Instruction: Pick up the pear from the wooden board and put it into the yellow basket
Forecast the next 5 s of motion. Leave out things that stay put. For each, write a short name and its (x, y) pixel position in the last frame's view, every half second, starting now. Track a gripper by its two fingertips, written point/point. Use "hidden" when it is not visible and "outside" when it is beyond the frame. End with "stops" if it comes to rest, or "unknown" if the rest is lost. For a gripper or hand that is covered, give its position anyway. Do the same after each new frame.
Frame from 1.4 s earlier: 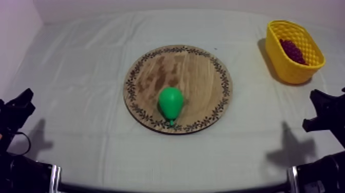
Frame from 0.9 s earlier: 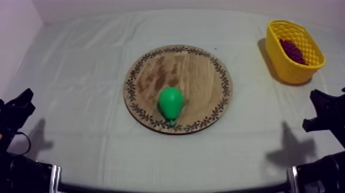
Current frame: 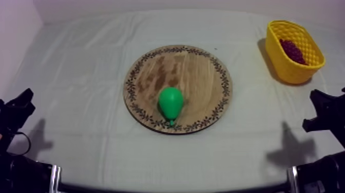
robot's right gripper: (315, 95)/(315, 95) (316, 92)/(316, 92) (321, 63)/(322, 63) (298, 16)/(298, 15) (251, 14)/(251, 14) (206, 24)/(206, 23) (183, 42)/(183, 42) (182, 70)/(183, 70) (166, 81)/(198, 68) (160, 91)/(199, 74) (159, 102)/(194, 84)

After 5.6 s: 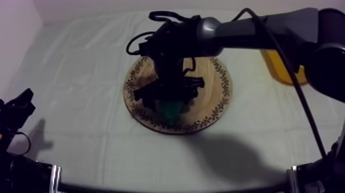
green toy pear: (171, 104) (174, 100) (215, 37) (283, 6) (312, 26) hidden hidden hidden hidden hidden hidden
robot's right gripper: (159, 108)/(186, 92) (166, 97)/(187, 85) (204, 27)/(228, 19) outside (299, 30)/(318, 29) (282, 42)/(309, 39) (293, 30)/(320, 28) (315, 51)/(339, 49) (318, 85)/(332, 83) (318, 94)/(319, 94) (314, 95)/(315, 95)

